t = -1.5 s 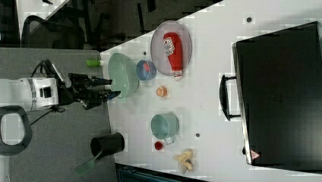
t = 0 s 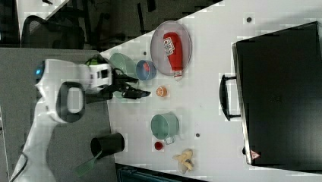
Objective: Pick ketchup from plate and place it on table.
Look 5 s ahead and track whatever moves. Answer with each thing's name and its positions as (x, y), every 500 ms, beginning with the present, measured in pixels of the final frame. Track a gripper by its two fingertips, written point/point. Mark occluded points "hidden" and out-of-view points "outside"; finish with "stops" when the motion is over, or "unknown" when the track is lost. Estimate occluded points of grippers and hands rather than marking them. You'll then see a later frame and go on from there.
red ketchup bottle: (174, 53) (174, 53) (174, 53) (173, 52) (173, 50) (166, 51) (159, 52) (143, 57) (140, 69) (162, 84) (183, 99)
black robot gripper: (150, 94)/(138, 81) (164, 82)/(152, 73) (179, 71)/(166, 66) (183, 62)/(169, 59) (183, 53)/(170, 52) (177, 53)/(164, 52) (170, 55)/(157, 53) (155, 60)/(143, 59) (153, 73)/(140, 71) (173, 89)/(160, 86) (193, 105)/(180, 100)

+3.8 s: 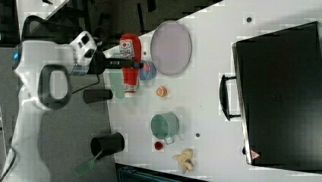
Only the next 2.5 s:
red ketchup bottle: (130, 62) (151, 77) (173, 92) (194, 107) stops
black robot gripper: (143, 65)/(130, 64) (163, 81)/(150, 79) (183, 97)/(170, 93) (203, 113)/(190, 108) (161, 103)/(147, 92) (132, 96)/(118, 81)

